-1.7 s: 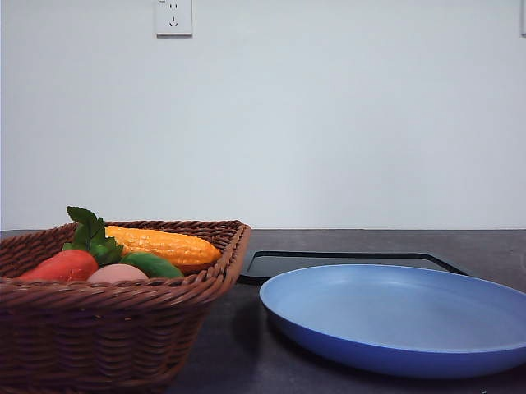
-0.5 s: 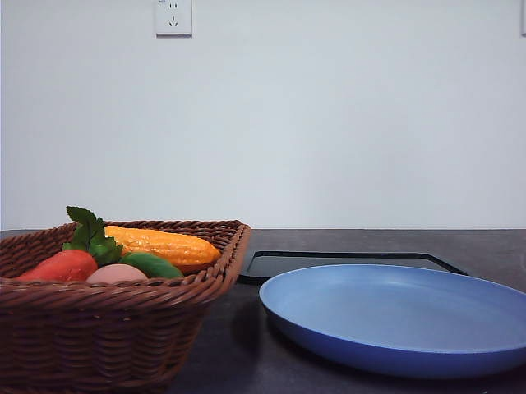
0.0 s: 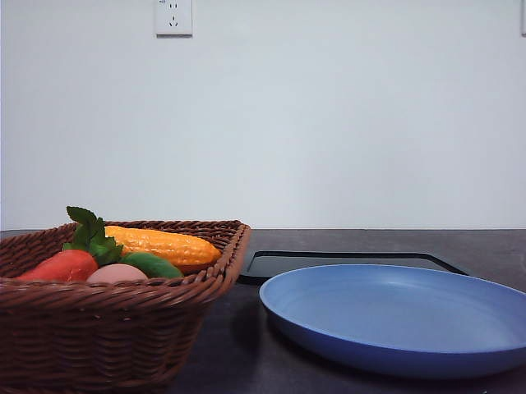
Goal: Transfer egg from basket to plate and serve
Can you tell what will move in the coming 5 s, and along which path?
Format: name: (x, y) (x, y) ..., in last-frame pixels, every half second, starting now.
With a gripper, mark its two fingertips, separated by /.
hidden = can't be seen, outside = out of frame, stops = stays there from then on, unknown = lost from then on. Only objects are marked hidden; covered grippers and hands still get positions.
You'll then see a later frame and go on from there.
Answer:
blue plate: (403, 320) (403, 320) (403, 320) (400, 320) (405, 293) (423, 230) (436, 195) (436, 195) (436, 194) (396, 190) (346, 185)
pinkish-brown egg: (118, 284) (118, 284) (118, 284) (118, 284) (118, 284) (118, 284) (118, 284) (117, 284) (103, 282) (155, 234) (228, 176)
robot's left gripper: outside (14, 115)/(26, 103) (24, 119)/(50, 91) (25, 119)/(51, 91) (24, 123)/(58, 85) (51, 170)/(97, 129) (97, 284)/(153, 261) (106, 318)/(152, 304) (113, 313)/(136, 307) (201, 73)/(219, 61) (273, 68)/(292, 55)
robot's right gripper: outside outside (516, 248)/outside (486, 310)/(498, 317) (486, 293)/(486, 293) (522, 191)/(522, 191) outside outside outside (505, 151)/(505, 151) (424, 169)/(424, 169)

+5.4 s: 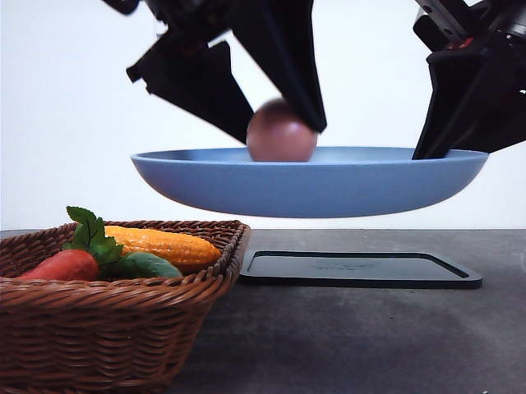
blue plate: (310, 181) (309, 179) (302, 176) (337, 204) (346, 226) (344, 255) stops
pinkish-brown egg: (282, 133) (270, 145) (238, 150) (308, 196) (318, 222) (317, 249) (324, 249) (321, 249) (324, 249) (318, 249) (323, 249)
robot's left gripper: (290, 150)/(310, 141) (271, 175)/(322, 157) (243, 55)/(291, 22) outside outside outside outside outside (46, 6)/(46, 6) (6, 56)/(6, 56) outside
robot's right gripper: (403, 172)/(403, 172) (401, 170)/(401, 170) (392, 166)/(392, 166) (411, 200)/(411, 200) (404, 232)/(404, 232) (405, 256)/(408, 258) (402, 246)/(416, 256) (432, 159)/(432, 159) (419, 20)/(419, 20) (433, 6)/(433, 6) (441, 92)/(441, 92)

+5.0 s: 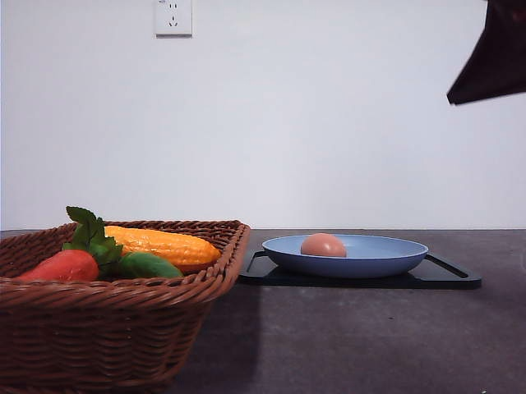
robot's right gripper: (441, 92)/(441, 92) (439, 85)/(439, 85) (439, 84)/(439, 84) (439, 84)/(439, 84) (439, 84)/(439, 84) (439, 84)/(439, 84) outside outside outside stops

